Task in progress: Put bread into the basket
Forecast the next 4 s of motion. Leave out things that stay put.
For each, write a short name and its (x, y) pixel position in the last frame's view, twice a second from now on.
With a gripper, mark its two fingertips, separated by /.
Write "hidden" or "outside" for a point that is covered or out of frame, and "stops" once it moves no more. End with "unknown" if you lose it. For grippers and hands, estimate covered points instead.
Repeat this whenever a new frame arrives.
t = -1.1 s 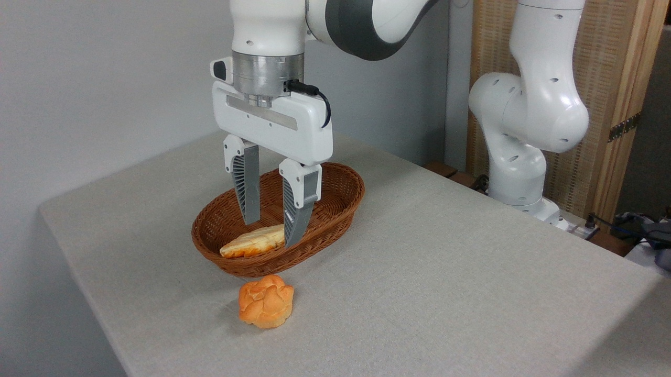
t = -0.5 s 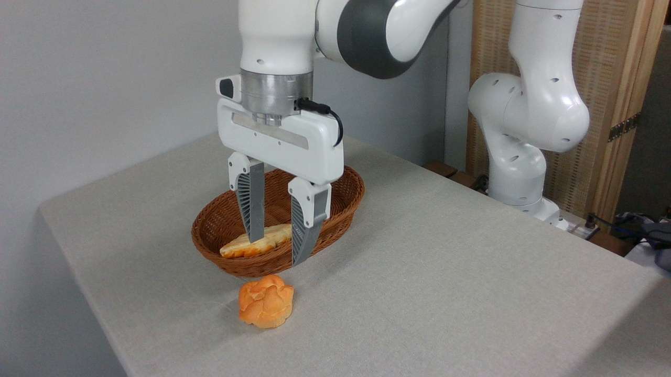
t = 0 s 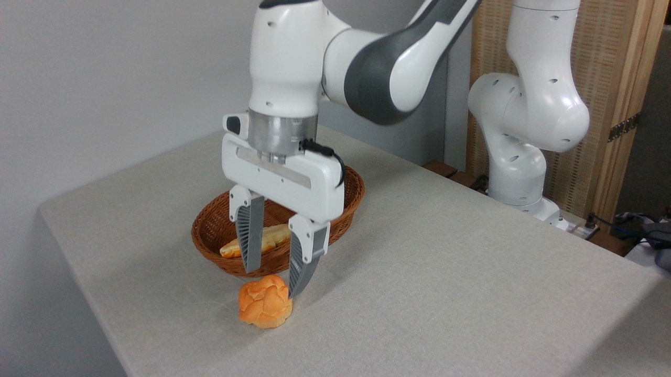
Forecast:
round orange bread roll: (265, 302) (265, 302) (265, 301) (265, 301) (263, 301) (250, 283) (229, 240) (225, 210) (235, 205)
robot gripper: (253, 271)/(292, 297) (245, 288)/(286, 313) (246, 291)/(288, 316) (249, 295)/(284, 316) (252, 296)/(273, 310) (238, 278)/(259, 291) (217, 234)/(239, 248) (213, 202)/(233, 217) (223, 197)/(242, 213)

